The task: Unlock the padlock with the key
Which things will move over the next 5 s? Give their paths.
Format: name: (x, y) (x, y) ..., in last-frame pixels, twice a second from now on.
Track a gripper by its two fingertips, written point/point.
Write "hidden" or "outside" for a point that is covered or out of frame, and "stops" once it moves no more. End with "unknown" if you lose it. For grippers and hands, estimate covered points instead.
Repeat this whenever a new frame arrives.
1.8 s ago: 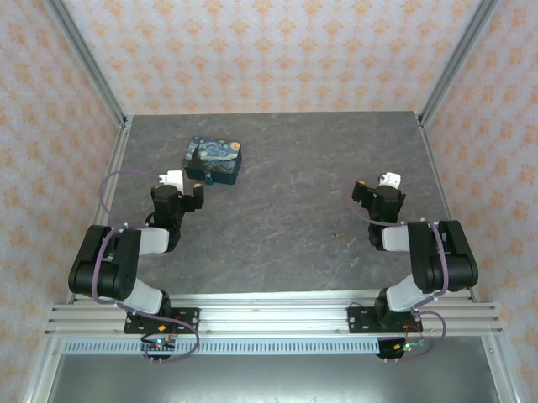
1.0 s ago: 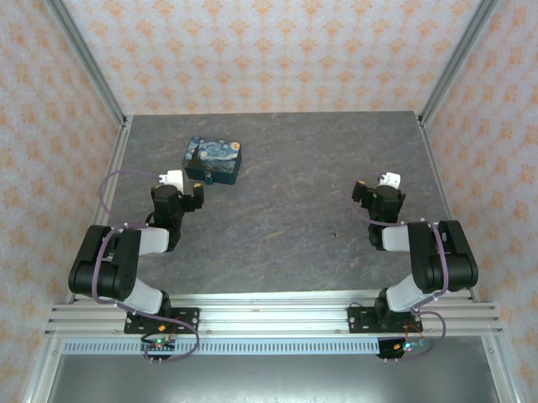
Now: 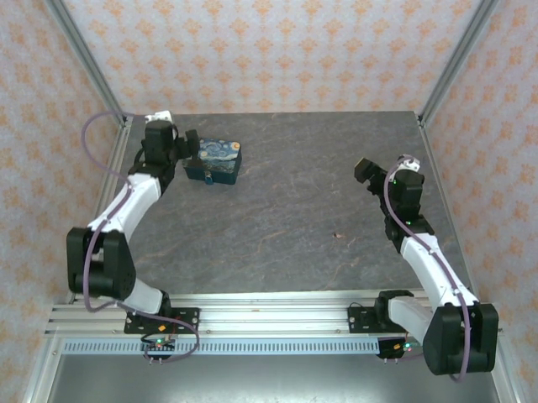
Starry Night tin box: (213, 160) (213, 160) (233, 167) (263, 177) (266, 178) (266, 179) (267, 185) (270, 193) stops
small teal padlock: (208, 179) (208, 179) (231, 186) (266, 197) (270, 198) (269, 199) (269, 206) (271, 214) stops
robot's left gripper: (158, 141)/(189, 135) (171, 147)/(197, 140) (203, 155)/(226, 148) (238, 182)/(260, 177) (229, 169)/(252, 157) (234, 171)/(256, 156) (241, 183)/(262, 170) (243, 195)/(266, 182) (222, 168)/(249, 157) (204, 180)/(231, 167) (212, 195)/(237, 181)
robot's right gripper: (365, 162)/(388, 175) (353, 185)/(372, 199) (349, 192)/(366, 206) (331, 186)/(347, 199) (302, 158)/(315, 171) (281, 163)/(293, 175) (284, 177)/(294, 189) (287, 185)/(300, 200) (317, 158)/(341, 174) (333, 184)/(349, 195) (337, 229)/(352, 239)

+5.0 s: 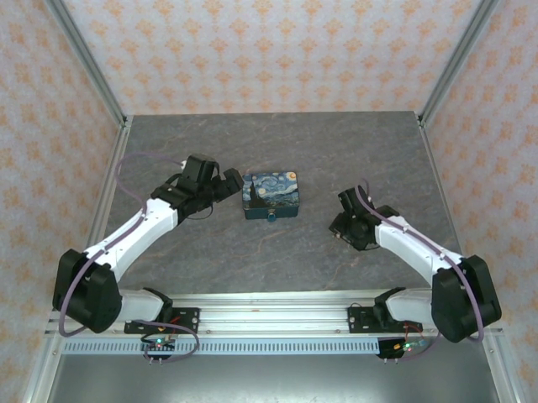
small metal key: (337, 235) (337, 235) (336, 236) (333, 235) (331, 236) (319, 232) (292, 222) (279, 215) (277, 211) (276, 208) (275, 204)
robot's left gripper: (212, 195)/(237, 181) (226, 197)/(250, 184) (230, 195)/(254, 182) (232, 195)/(256, 182) (233, 198)/(257, 185) (236, 201)/(259, 188) (248, 197)/(267, 185) (265, 194)/(274, 187) (275, 195)/(281, 189) (277, 194)/(280, 191) (280, 195)/(281, 194)
robot's right gripper: (337, 228)/(352, 239) (334, 228)/(347, 237) (331, 231)/(343, 240) (333, 235)/(343, 240) (336, 235)/(337, 235) (323, 237)/(323, 237) (289, 220)/(289, 220) (277, 211)/(277, 211) (276, 206)/(276, 206) stops

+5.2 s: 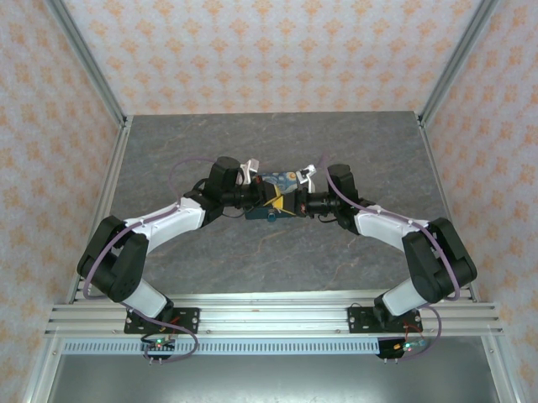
small metal key: (275, 202) (273, 192) (272, 181) (272, 176) (272, 174) (272, 172) (270, 172) (269, 173) (268, 174) (266, 174) (272, 176)
robot's left gripper: (280, 194)/(280, 194) (277, 191)/(277, 191) (271, 171)/(271, 171) (270, 163)/(270, 163) (270, 159)/(270, 159) (271, 159)/(271, 159) (269, 161)/(269, 161) (268, 160)/(268, 160) (267, 163)/(267, 163) (264, 165)/(264, 165) (256, 170)/(265, 157)
robot's right gripper: (276, 205)/(276, 205) (304, 200)/(312, 207) (297, 185)/(302, 194) (285, 166)/(287, 173) (278, 164)/(279, 170) (273, 165)/(274, 169) (271, 167)/(271, 169) (271, 169)/(271, 169) (272, 172)/(272, 172) (270, 173)/(270, 173) (275, 178)/(275, 178)

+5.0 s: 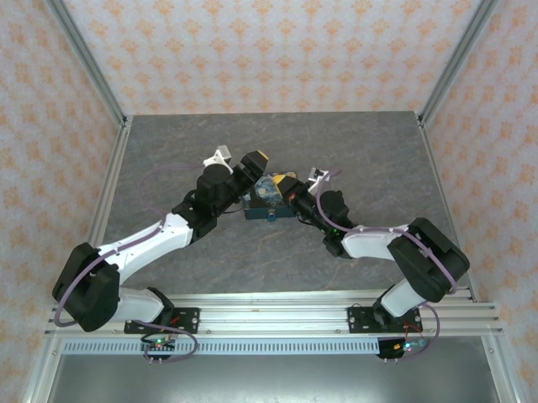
Starry Night tin box: (271, 196) (271, 196) (271, 196) (271, 195) (272, 192) (273, 188) (273, 185) (274, 182) (275, 181) stops
small metal key: (272, 176) (288, 173) (286, 171) (282, 175) stops
robot's left gripper: (256, 170)/(265, 156) (251, 190)/(273, 180) (255, 234)/(275, 235) (260, 225)/(277, 227) (265, 216)/(280, 218) (273, 212)/(287, 212) (266, 207)/(280, 207) (275, 206)/(288, 206) (276, 203)/(286, 200) (275, 201)/(284, 196) (275, 201)/(282, 195)
robot's right gripper: (275, 178)/(275, 178) (290, 177)/(290, 177) (289, 174)/(289, 174) stops

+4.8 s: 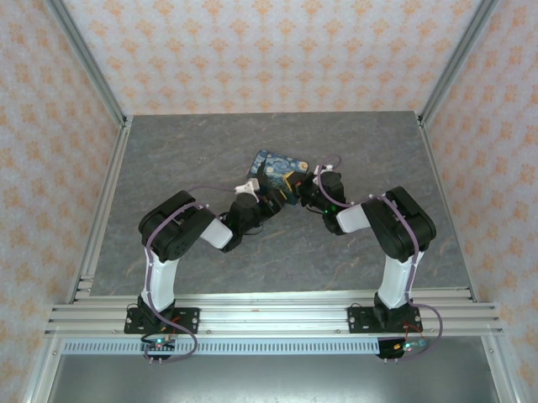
Starry Night tin box: (277, 177) (277, 177) (277, 177) (277, 177) (277, 177) (276, 184) stops
small metal key: (282, 175) (282, 175) (283, 174) (283, 174) (283, 175) (283, 194) (290, 213) (293, 218) (291, 211) (289, 206) (286, 202)
robot's left gripper: (276, 200)/(283, 195) (274, 201)/(281, 195) (276, 199)/(282, 195) (276, 199)/(279, 196) (276, 199)/(277, 198) (274, 208)/(275, 208) (277, 213)/(278, 212) (282, 204)/(283, 203) (281, 202)/(282, 201) stops
robot's right gripper: (286, 177)/(286, 177) (286, 177)/(286, 177) (286, 176)/(286, 176) (286, 176)/(286, 176) (287, 177)/(287, 177) (288, 190)/(288, 190) (298, 218)/(298, 218) (297, 222)/(297, 222) (296, 210)/(296, 210) (293, 207)/(293, 207) (290, 203)/(290, 203)

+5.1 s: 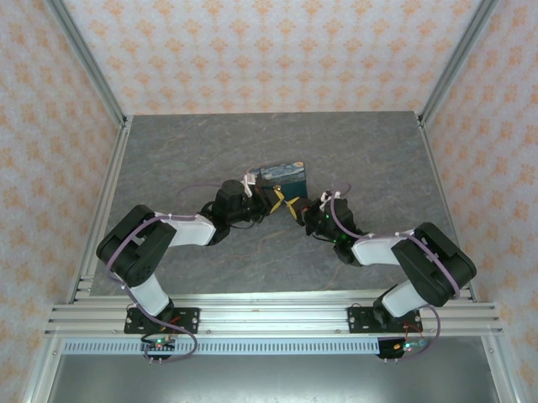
robot's left gripper: (282, 199)/(282, 198) (281, 198)/(282, 197) (281, 198)/(282, 197) (280, 196)/(281, 195) (279, 195)/(280, 194) (279, 196)/(279, 195) (278, 194)/(278, 193) (277, 189)/(277, 188) (277, 190)/(277, 189) (278, 203)/(279, 202) (280, 206)/(280, 205)
robot's right gripper: (290, 203)/(290, 203) (289, 202)/(289, 202) (289, 200)/(289, 200) (288, 198)/(288, 198) (287, 197)/(287, 197) (286, 197)/(286, 197) (285, 196)/(285, 196) (286, 190)/(286, 190) (286, 191)/(286, 191) (289, 201)/(289, 201) (290, 205)/(290, 205)

